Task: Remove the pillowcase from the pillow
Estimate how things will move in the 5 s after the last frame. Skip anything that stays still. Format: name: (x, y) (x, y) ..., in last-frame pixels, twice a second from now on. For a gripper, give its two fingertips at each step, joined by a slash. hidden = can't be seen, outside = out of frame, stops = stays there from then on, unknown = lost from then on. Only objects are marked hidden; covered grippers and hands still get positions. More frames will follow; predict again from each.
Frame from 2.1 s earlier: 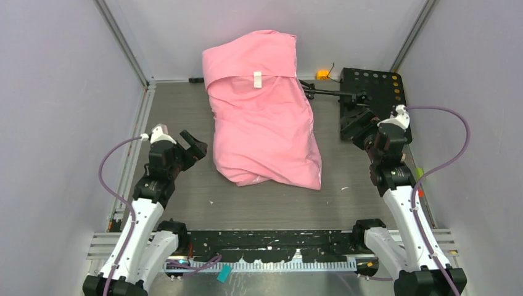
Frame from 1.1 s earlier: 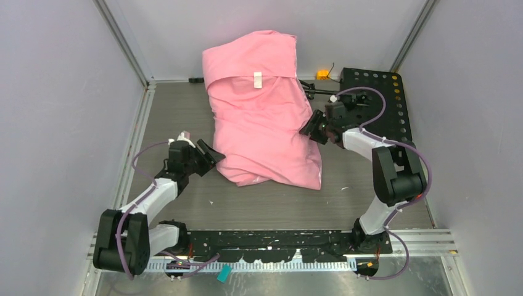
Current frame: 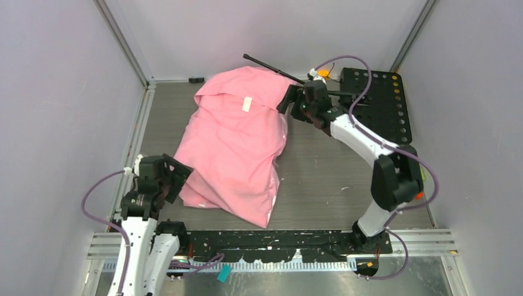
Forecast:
pink pillowcase: (235, 146) (234, 147) (231, 153) (242, 155) (242, 156) (242, 155) (237, 153) (236, 153) stops
cream pillow with yellow band: (236, 141) (235, 143) (234, 150) (244, 153) (244, 153) (244, 153) (241, 151) stops
robot's left gripper: (181, 188)/(192, 169) (205, 189)/(210, 179) (188, 174)/(188, 174) (170, 135)/(178, 121) (211, 141)/(226, 135) (203, 162)/(209, 160) (191, 161)/(196, 158) (230, 148)/(243, 147) (239, 150)/(262, 148) (267, 147)/(290, 150) (224, 150)/(243, 149)
robot's right gripper: (277, 109)/(296, 115) (270, 115)/(272, 116) (258, 132)/(258, 132) (282, 166)/(301, 162) (281, 157)/(304, 152) (296, 152)/(316, 152) (316, 149)/(323, 150) (307, 154)/(307, 154) (306, 156)/(306, 156) (307, 158)/(307, 158) (316, 157)/(316, 157)

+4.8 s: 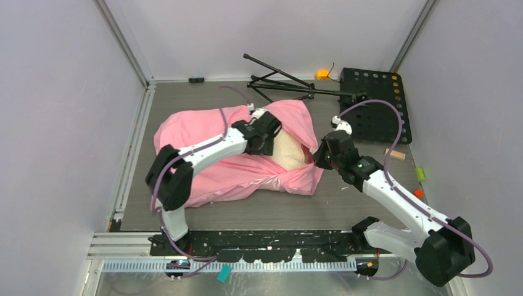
pink pillowcase: (235, 154) (230, 155) (231, 155) (230, 155) (233, 155) (228, 163) (225, 174) (232, 176) (233, 178) (234, 180) (238, 183)
cream pillow with yellow band: (238, 152) (235, 153) (235, 153) (234, 154) (234, 155) (230, 162) (229, 172) (238, 170) (240, 169) (243, 172) (250, 179)
robot's left gripper: (246, 149)/(265, 151) (218, 149)/(239, 149) (271, 141)/(293, 150) (280, 161)/(286, 164) (276, 150)/(276, 150) (265, 159)/(266, 159) (266, 173)/(266, 173) (265, 171)/(265, 172) (260, 152)/(261, 152) (276, 151)/(276, 152) (236, 133)/(262, 138)
robot's right gripper: (314, 157)/(314, 157) (312, 161)/(312, 161) (312, 164)/(312, 164) (314, 170)/(314, 170) (307, 177)/(307, 177) (293, 152)/(307, 155) (300, 141)/(300, 141) (311, 141)/(311, 141) (303, 135)/(316, 143) (311, 127)/(327, 135) (305, 142)/(319, 152)

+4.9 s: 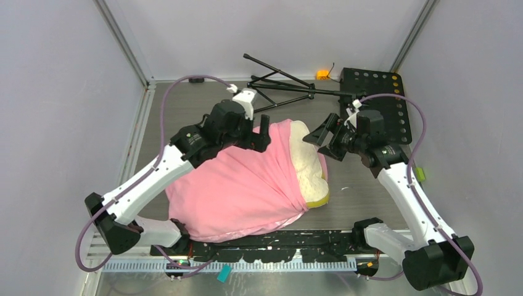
pink pillowcase: (238, 183) (243, 180) (249, 177) (254, 175) (250, 163) (249, 162) (250, 164) (251, 164) (251, 164) (252, 164) (260, 166)
cream pillow with yellow band: (249, 179) (257, 176) (264, 173) (269, 171) (283, 156) (286, 156) (286, 158) (286, 159) (286, 159) (287, 158) (296, 156)
robot's left gripper: (245, 133)/(270, 140) (178, 165)/(204, 156) (179, 171)/(203, 161) (213, 169)/(215, 168) (181, 151)/(181, 151) (160, 145)/(160, 144) (190, 150)/(210, 138) (214, 178)/(235, 171) (218, 198)/(238, 186) (228, 187)/(229, 186) (197, 161)/(198, 160)
robot's right gripper: (304, 139)/(318, 150) (300, 163)/(315, 169) (320, 154)/(320, 154) (326, 152)/(326, 152) (353, 142)/(353, 142) (376, 139)/(376, 139) (337, 135)/(358, 144) (341, 159)/(361, 172) (337, 175)/(351, 191) (341, 176)/(341, 177) (354, 164)/(355, 164)

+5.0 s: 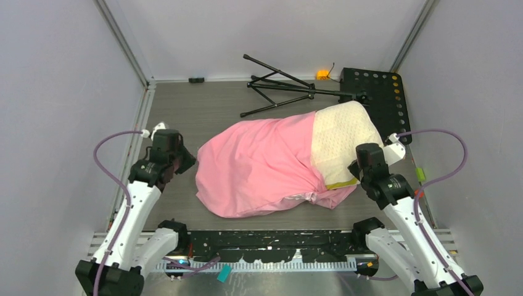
pink pillowcase: (261, 166) (262, 166) (262, 163) (258, 153) (245, 151) (234, 148) (228, 151) (226, 153) (230, 154) (239, 163) (235, 170)
cream pillow with yellow band: (297, 155) (298, 155) (300, 154) (312, 148) (321, 149) (327, 149) (331, 149) (337, 148) (350, 146) (331, 151) (316, 152)
robot's left gripper: (193, 161)/(196, 159) (200, 185)/(219, 173) (205, 175)/(205, 174) (174, 127)/(174, 127) (147, 111)/(148, 110) (126, 105)/(127, 105) (103, 112)/(104, 111) (101, 130)/(101, 130) (112, 127)/(112, 126) (171, 117)/(192, 112) (217, 141)/(241, 155)
robot's right gripper: (355, 164)/(355, 164) (356, 165)/(356, 165) (355, 162)/(355, 162) (364, 149)/(364, 149) (377, 150)/(377, 150) (384, 152)/(384, 152) (399, 155)/(400, 156) (404, 157)/(404, 157) (425, 152)/(425, 152) (353, 140)/(354, 140) (349, 142)/(349, 142)

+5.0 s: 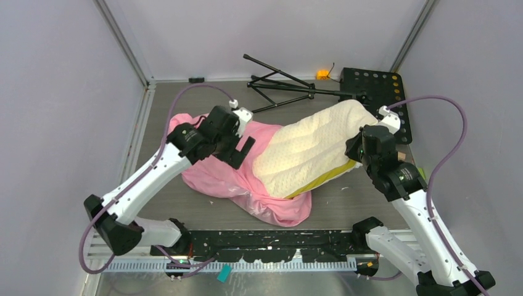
pink pillowcase: (235, 170) (232, 168) (232, 168) (232, 168) (230, 158) (211, 149) (188, 148) (186, 150) (190, 138) (184, 146) (184, 146)
cream pillow with yellow band: (315, 152) (316, 152) (318, 152) (319, 152) (325, 160) (333, 163) (333, 156) (299, 147) (281, 136) (286, 138) (287, 138)
robot's left gripper: (219, 146)/(242, 161) (236, 183)/(257, 193) (242, 186)/(262, 201) (261, 201)/(261, 201) (212, 157)/(213, 157) (164, 136)/(165, 135) (121, 131)/(121, 130) (171, 92)/(172, 92) (174, 88)/(202, 81) (171, 139)/(198, 133) (179, 145)/(205, 141)
robot's right gripper: (349, 142)/(349, 142) (350, 144)/(350, 144) (351, 145)/(351, 145) (351, 145)/(351, 145) (377, 140)/(377, 141) (385, 141)/(385, 141) (393, 136)/(393, 137) (324, 112)/(324, 112) (315, 81)/(334, 90) (338, 127)/(358, 132) (333, 126)/(352, 131)

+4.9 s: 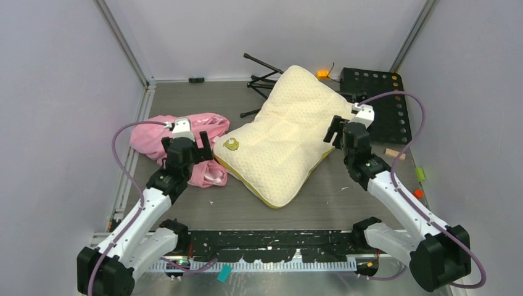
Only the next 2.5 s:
robot's left gripper: (182, 148)/(207, 144) (166, 148)/(189, 142) (176, 147)/(197, 144) (179, 143)/(200, 142) stops
robot's right gripper: (330, 129)/(350, 133) (345, 130)/(364, 136) (344, 132)/(363, 136) (348, 137)/(365, 143) stops

